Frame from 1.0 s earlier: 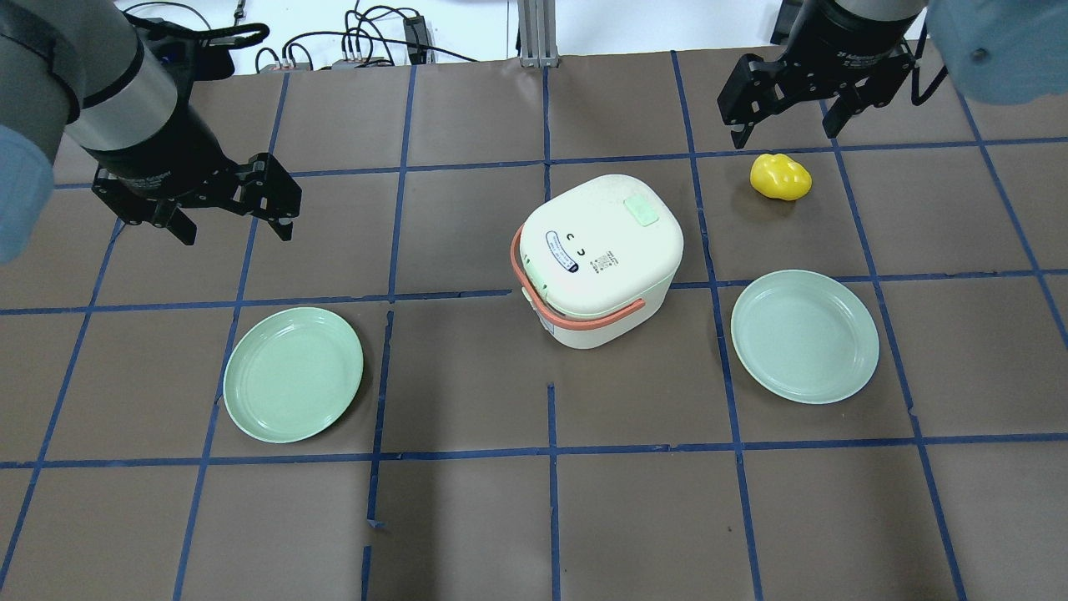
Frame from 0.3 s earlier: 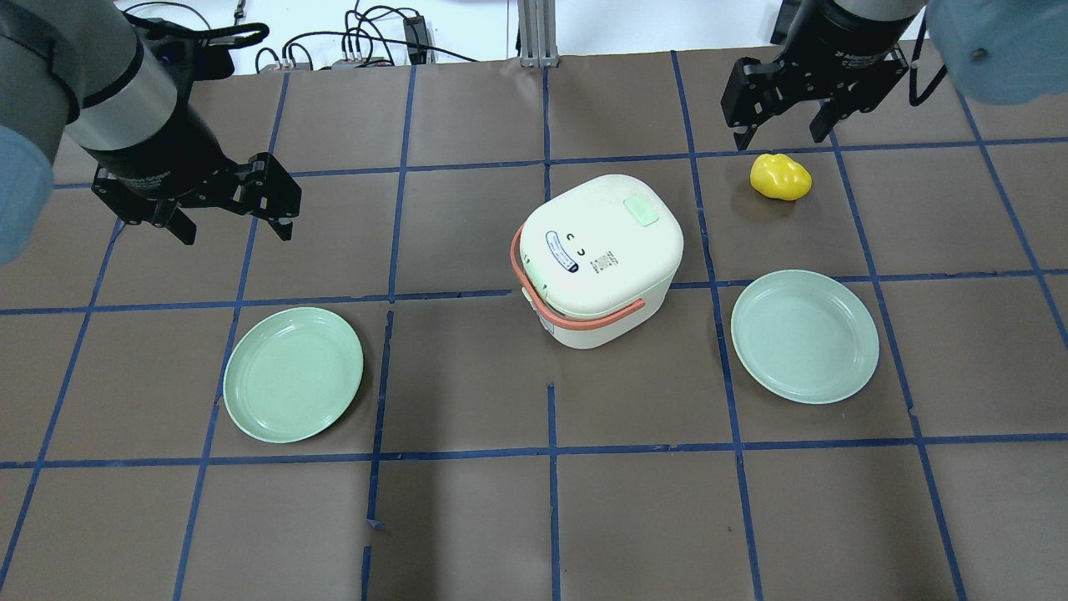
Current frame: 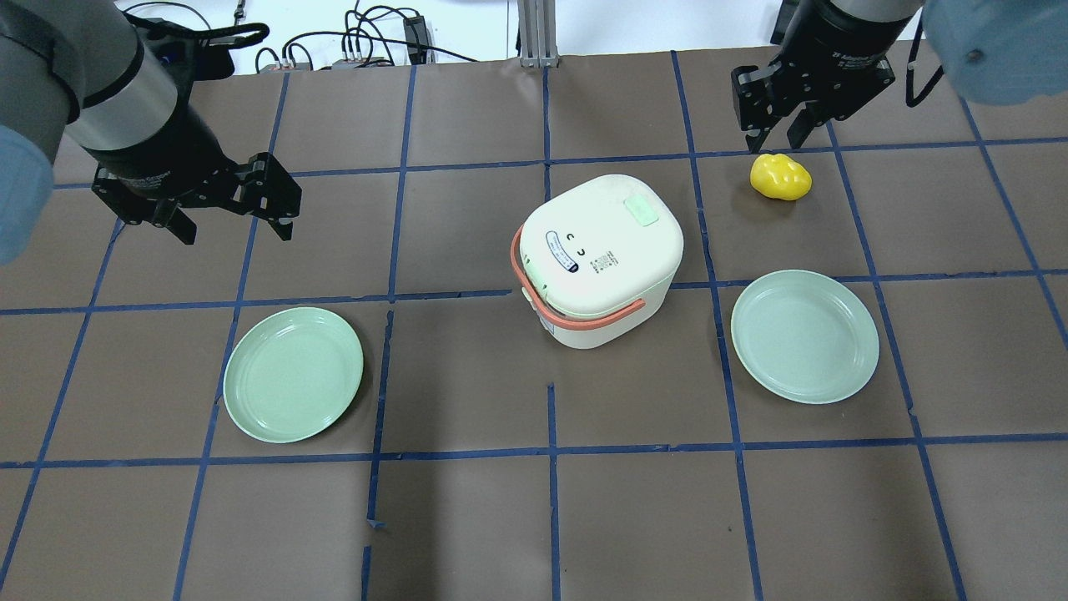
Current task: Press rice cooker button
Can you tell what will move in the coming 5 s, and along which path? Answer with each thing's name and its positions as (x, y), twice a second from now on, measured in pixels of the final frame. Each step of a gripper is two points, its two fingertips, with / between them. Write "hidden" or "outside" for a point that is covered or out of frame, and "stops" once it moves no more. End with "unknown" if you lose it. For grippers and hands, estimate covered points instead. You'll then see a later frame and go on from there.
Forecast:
robot's right gripper: (746, 144)/(801, 139) (746, 165)/(747, 165) (704, 174)/(704, 174) (669, 175)/(669, 175) (662, 183)/(663, 183) (642, 188)/(642, 188) (639, 193)/(639, 193) (639, 202)/(639, 202) (639, 201)/(640, 201) (642, 187)/(664, 183) (687, 147)/(762, 132)

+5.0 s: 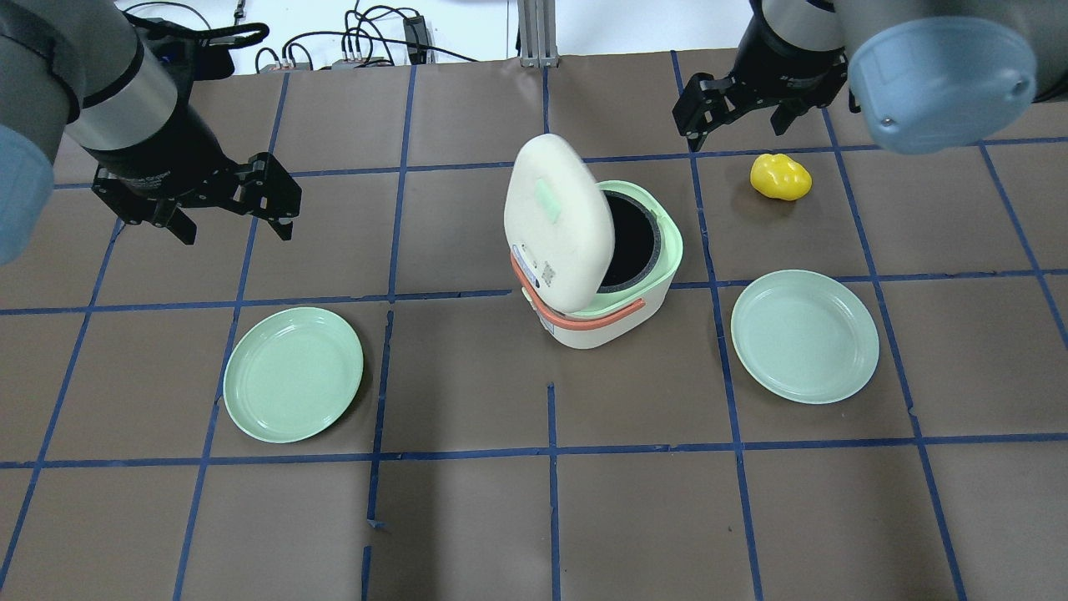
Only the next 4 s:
robot's right gripper: (693, 144)/(771, 129) (742, 125)/(826, 113) (741, 126)/(826, 114) (743, 116)/(829, 103) (746, 113)/(833, 100) (745, 132)/(832, 119) (741, 179)/(826, 167) (743, 219)/(827, 209) (749, 202)/(835, 191)

